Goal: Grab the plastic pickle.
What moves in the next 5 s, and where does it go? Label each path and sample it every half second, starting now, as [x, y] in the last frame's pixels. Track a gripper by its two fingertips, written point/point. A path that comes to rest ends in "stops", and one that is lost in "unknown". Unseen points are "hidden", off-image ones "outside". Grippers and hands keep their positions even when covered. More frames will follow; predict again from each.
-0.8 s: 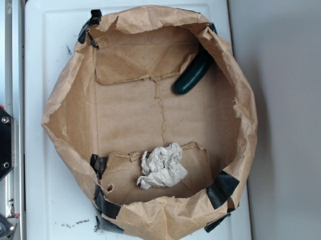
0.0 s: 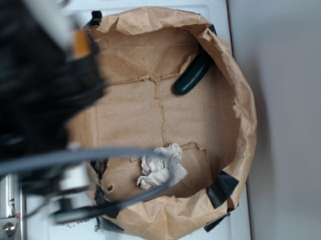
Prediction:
dark green plastic pickle: [194, 73] [194, 73] [194, 73] [194, 73] [194, 73] [194, 73] [194, 73] [194, 73] [194, 74] [193, 77] [192, 79]
black robot gripper: [76, 152]/[84, 50] [102, 141]/[102, 53] [127, 129]/[120, 56] [155, 118]/[140, 59] [180, 102]/[157, 54] [189, 92]/[162, 51] [198, 90]/[174, 55] [204, 90]/[181, 60] [201, 88]/[185, 66] [193, 89]/[181, 68] [167, 97]/[156, 64]

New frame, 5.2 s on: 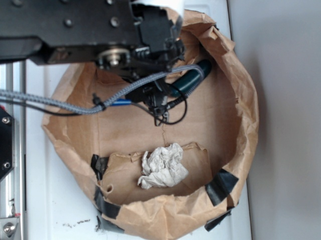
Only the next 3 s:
dark green plastic pickle: [191, 80] [191, 80] [191, 80] [193, 82] [191, 80] [178, 80] [151, 82]
black robot gripper: [156, 100]/[146, 62] [167, 109]/[155, 62] [188, 121]/[175, 64] [195, 117]/[184, 68] [191, 94]/[185, 73] [179, 96]/[172, 71] [147, 98]/[140, 73]

